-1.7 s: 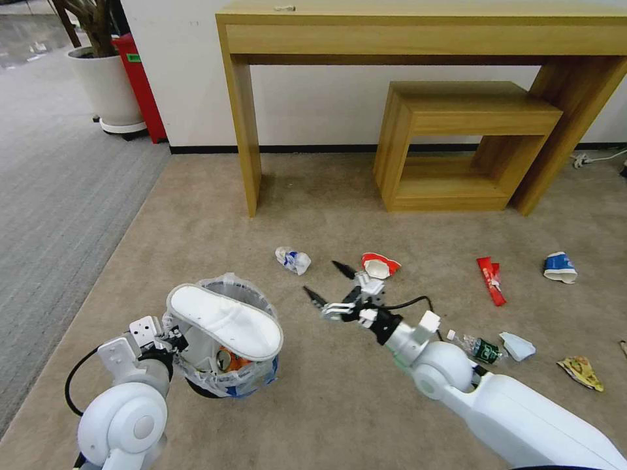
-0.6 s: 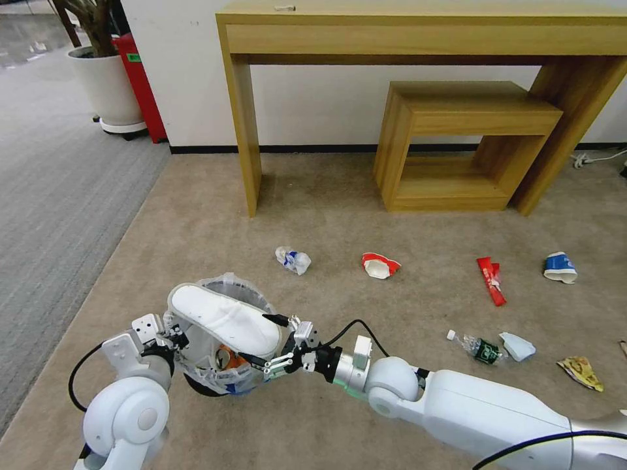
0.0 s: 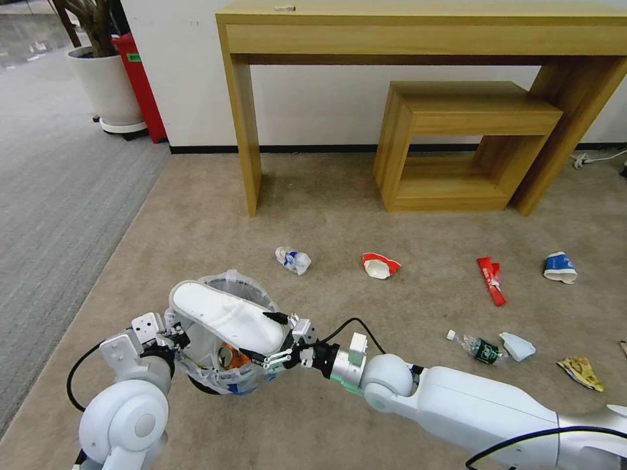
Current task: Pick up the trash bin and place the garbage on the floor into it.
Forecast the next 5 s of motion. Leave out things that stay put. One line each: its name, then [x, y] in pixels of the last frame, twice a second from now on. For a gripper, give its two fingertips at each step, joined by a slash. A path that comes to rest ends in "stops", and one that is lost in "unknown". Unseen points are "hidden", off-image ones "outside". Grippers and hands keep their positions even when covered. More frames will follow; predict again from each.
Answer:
white slipper: [227, 318] [228, 319] [229, 319] [229, 318] [227, 315] [224, 314] [224, 314] [222, 315] [221, 312] [216, 305] [209, 300]
robot's right gripper: [265, 315]/[242, 351] [270, 314]/[247, 349] [265, 313]/[242, 348] [262, 318]/[239, 351] [260, 312]/[238, 342] [261, 305]/[238, 333] [256, 307]/[237, 331] [249, 314]/[242, 322] [246, 315]/[246, 315] [241, 309]/[241, 309] [230, 300]/[230, 300]

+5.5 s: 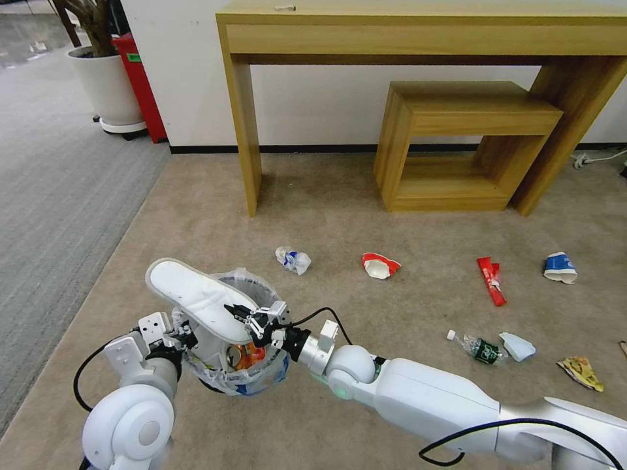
trash bin with white liner: [231, 333] [229, 332] [229, 335] [234, 338] [231, 336] [221, 331] [220, 331] [218, 330] [217, 330] stops
white slipper: [204, 301] [206, 305] [209, 307] [226, 324] [226, 330] [215, 328] [218, 335] [221, 342] stops
robot's left gripper: [187, 324]/[187, 323] [185, 321]/[186, 320] [186, 320]/[187, 319] [187, 322]/[187, 322] [187, 322]/[188, 321] [173, 325]/[174, 325] [176, 327]/[176, 327] [174, 326]/[174, 325] [173, 323]/[174, 323] [169, 320]/[170, 320] [165, 321]/[166, 321]
robot's right gripper: [227, 307]/[227, 307] [229, 314]/[228, 314] [232, 317]/[232, 317] [243, 310]/[231, 327] [257, 305]/[233, 337] [300, 241]/[271, 261] [304, 237]/[274, 256] [317, 220]/[285, 237] [377, 209]/[343, 215] [428, 233]/[391, 236] [456, 245]/[417, 247]

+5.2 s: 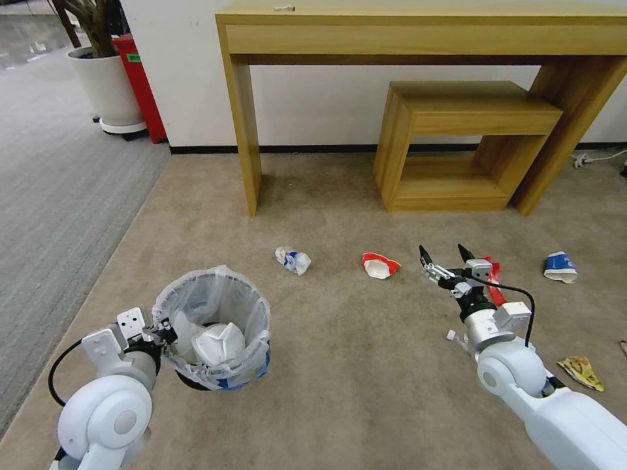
crumpled white and blue plastic wrapper: [293, 260] [307, 261] [334, 261] [332, 265] [331, 272] [332, 283] [333, 296] [334, 309] [336, 323] [337, 337] [338, 353]
robot's right gripper: [460, 246]/[421, 247] [459, 247]/[421, 247] [457, 248]/[418, 250] [457, 251]/[418, 253] [457, 250]/[418, 252] [455, 249]/[416, 252] [454, 250]/[416, 254] [453, 250]/[414, 254] [450, 251]/[412, 255] stops

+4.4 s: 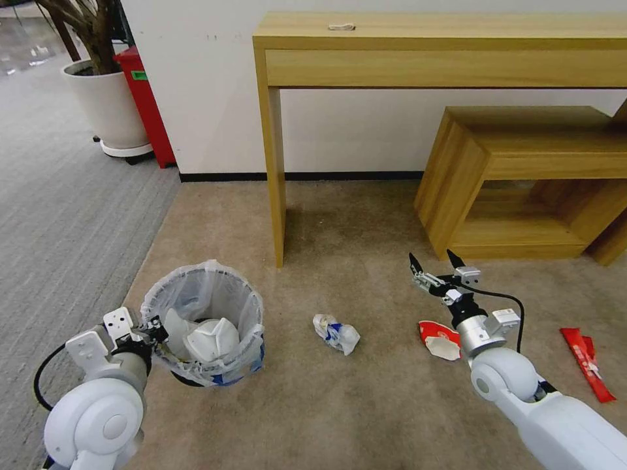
crumpled white and blue plastic wrapper: [337, 334] [338, 350] stops
robot's right gripper: [448, 252]/[411, 255] [448, 253]/[410, 257] [434, 249]/[397, 255] [396, 271]/[367, 293] [393, 297]/[367, 323] [387, 317]/[360, 343] [380, 326]/[353, 348] [372, 329]/[345, 347] [368, 332]/[343, 348] [366, 342]/[344, 356] [360, 343]/[340, 357]

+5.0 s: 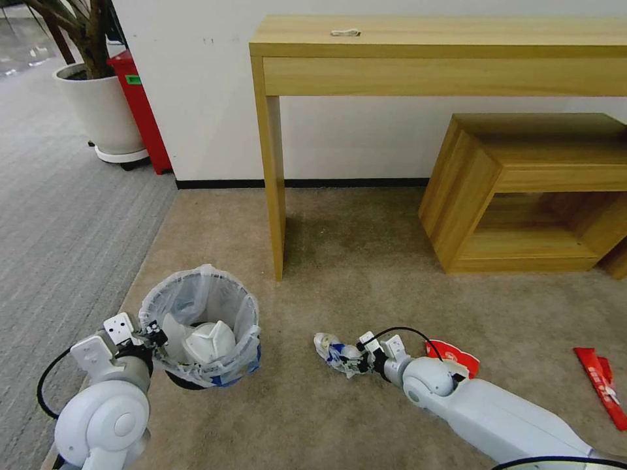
crumpled white and blue plastic wrapper: [339, 354] [337, 355] [336, 355] [335, 355] [335, 355] [337, 355] [336, 355] [337, 354] [338, 349] [328, 339] [308, 314]
robot's right gripper: [360, 343]/[340, 357] [354, 347]/[337, 360] [349, 351]/[340, 358] [347, 356]/[344, 359] [349, 348]/[338, 357] [357, 344]/[333, 363] [355, 351]/[331, 371] [350, 353]/[335, 366] [345, 355]/[344, 356] [334, 346]/[334, 346] [311, 323]/[311, 323]

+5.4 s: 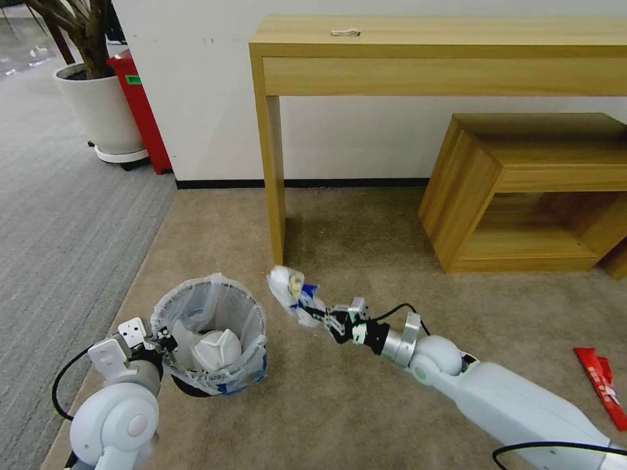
trash bin with white liner: [210, 335] [213, 338] [215, 337] [215, 332] [217, 332] [220, 332] [220, 331] [220, 331] [220, 335] [221, 339] [223, 340]
crumpled white and blue plastic wrapper: [297, 296] [256, 279] [208, 302] [209, 318] [210, 322] [211, 320] [222, 318] [233, 329] [233, 336] [233, 343] [234, 347]
robot's left gripper: [165, 330]/[165, 329] [170, 332]/[170, 331] [172, 330]/[172, 330] [168, 325]/[169, 324] [170, 326]/[171, 326] [173, 326]/[174, 326] [174, 325]/[175, 325] [173, 324]/[173, 324] [173, 328]/[173, 328] [174, 330]/[174, 330] [178, 329]/[178, 329]
robot's right gripper: [302, 304]/[302, 304] [262, 291]/[262, 292] [224, 319]/[223, 319] [227, 332]/[227, 332] [229, 335]/[229, 335] [229, 329]/[229, 329] [235, 316]/[229, 334] [242, 309]/[228, 349] [247, 287]/[228, 325] [272, 240]/[247, 267] [331, 213]/[304, 227]

